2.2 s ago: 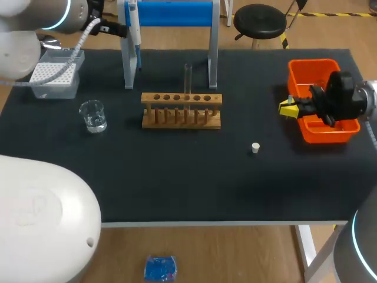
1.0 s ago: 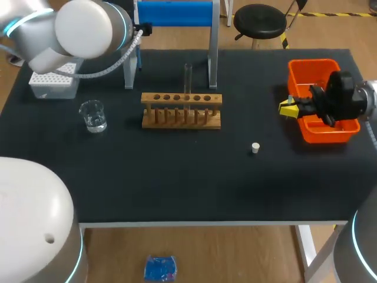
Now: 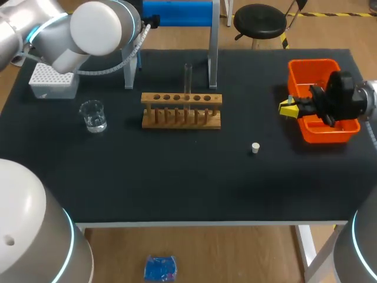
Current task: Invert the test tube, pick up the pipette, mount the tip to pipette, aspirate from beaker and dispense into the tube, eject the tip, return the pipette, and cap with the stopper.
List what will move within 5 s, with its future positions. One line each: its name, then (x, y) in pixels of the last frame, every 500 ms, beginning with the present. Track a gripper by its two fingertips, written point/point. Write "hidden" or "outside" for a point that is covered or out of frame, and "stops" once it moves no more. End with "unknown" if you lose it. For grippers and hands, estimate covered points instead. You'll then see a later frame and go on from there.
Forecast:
white and blue pipette: (135, 28) (135, 28) (135, 28) (135, 28) (136, 28) (136, 28) (136, 27) (136, 26) (136, 24) (136, 11) (137, 7)
robot's left gripper: (126, 16)/(154, 17) (126, 15)/(153, 17) (126, 14)/(153, 16) (127, 14)/(154, 16) (129, 15)/(151, 16) (132, 16)/(146, 17) (132, 16)/(145, 16) (135, 16)/(142, 17) (134, 11)/(141, 11) outside outside

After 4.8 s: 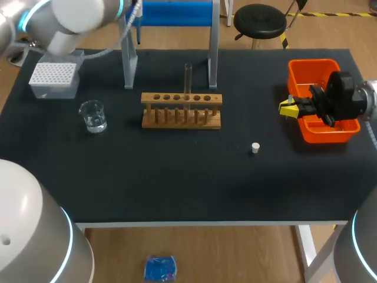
white and blue pipette: (135, 3) (140, 13) (144, 23) (145, 37) (153, 28) (170, 22) (188, 27) (192, 37) (193, 42) stops
translucent blue pipette tip: (289, 106) (289, 106) (289, 106) (289, 106) (289, 106) (289, 106) (289, 106) (289, 106) (289, 106) (289, 106) (273, 106)
robot's left gripper: outside outside (146, 1)/(152, 4) (144, 20)/(149, 25) (144, 21)/(148, 26) outside/(181, 8) (198, 12)/(199, 20) (201, 27)/(201, 34) stops
robot's right gripper: (278, 110)/(278, 108) (278, 110)/(278, 108) (278, 110)/(278, 108) (278, 110)/(278, 108) (278, 110)/(278, 108) (278, 110)/(278, 108) (278, 110)/(278, 108) (278, 110)/(278, 108) (278, 110)/(278, 108) (278, 110)/(278, 108) (271, 109)/(270, 108)

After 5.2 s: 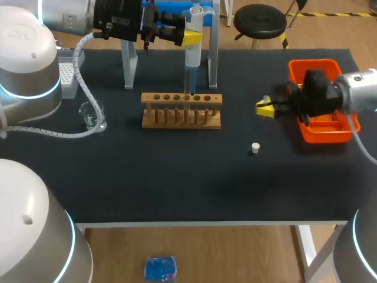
translucent blue pipette tip: (265, 106) (236, 106) (214, 107) (204, 107) (197, 103) (196, 103) (194, 103) (194, 103) (192, 103) (190, 104) (189, 104)
robot's right gripper: (255, 110)/(254, 109) (223, 108)/(223, 106) (203, 109)/(202, 107) (195, 109)/(194, 107) (188, 105)/(188, 103) (187, 106)/(186, 104) (185, 105)/(185, 103) (183, 104)/(183, 101) (184, 105)/(183, 103) (181, 106)/(180, 104) (179, 105)/(179, 104)

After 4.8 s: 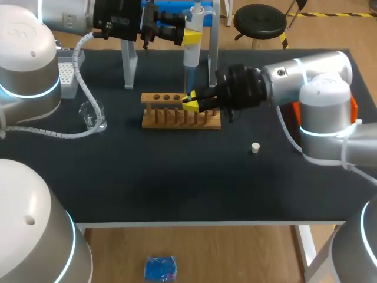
translucent blue pipette tip: (190, 104) (188, 103) (187, 100) (186, 100) (186, 99) (186, 98) (186, 99) (186, 99) (186, 99) (186, 99) (181, 99)
robot's right gripper: (180, 106)/(180, 104) (178, 104)/(178, 102) (176, 100)/(176, 98) (175, 99)/(174, 98) (175, 99)/(174, 97) (175, 96)/(175, 95) (178, 99)/(177, 83) (195, 113)/(192, 86) (215, 124)/(211, 98) stops

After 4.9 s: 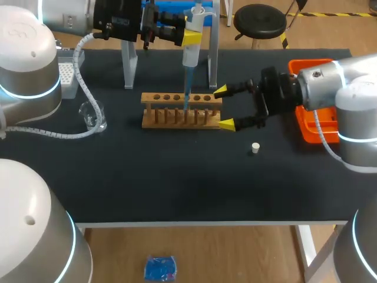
white and blue pipette: (192, 43) (167, 41) (127, 37) (102, 39) (89, 44) (84, 47) (79, 49) (77, 50) stops
translucent blue pipette tip: (186, 99) (163, 98) (129, 91) (109, 92) (99, 96) (95, 98) (92, 99) (90, 99) stops
robot's left gripper: (202, 28)/(202, 35) (179, 25)/(180, 32) (131, 23)/(131, 30) (105, 26)/(104, 33) (94, 30)/(93, 36) (86, 34)/(86, 41) (84, 36)/(83, 42) (80, 35)/(80, 42) stops
robot's right gripper: (216, 124)/(211, 98) (216, 124)/(211, 98) (216, 124)/(212, 98) (216, 124)/(212, 98) (216, 124)/(212, 98) (216, 124)/(212, 98) (216, 124)/(212, 98) (216, 124)/(212, 98) (216, 124)/(212, 98) (216, 124)/(212, 98) (199, 126)/(197, 101)

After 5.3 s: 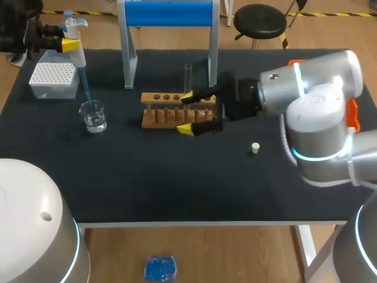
white and blue pipette: (76, 50) (76, 50) (76, 50) (76, 50) (76, 50) (75, 51) (74, 53) (75, 58) (79, 61) (79, 65) (79, 68)
translucent blue pipette tip: (89, 99) (89, 99) (89, 99) (89, 99) (89, 99) (89, 100) (88, 102) (89, 106) (92, 108) (92, 110) (93, 112)
robot's left gripper: (80, 35)/(79, 41) (80, 35)/(79, 41) (80, 35)/(79, 41) (80, 35)/(79, 41) (80, 35)/(79, 41) (80, 35)/(79, 41) (79, 39)/(78, 45) (78, 43)/(78, 49) (82, 47)/(82, 52) (82, 51)/(81, 56) (82, 54)/(82, 59)
robot's right gripper: (177, 128)/(179, 104) (150, 134)/(157, 110) (133, 138)/(143, 114) (123, 138)/(134, 114) (120, 138)/(130, 115) stops

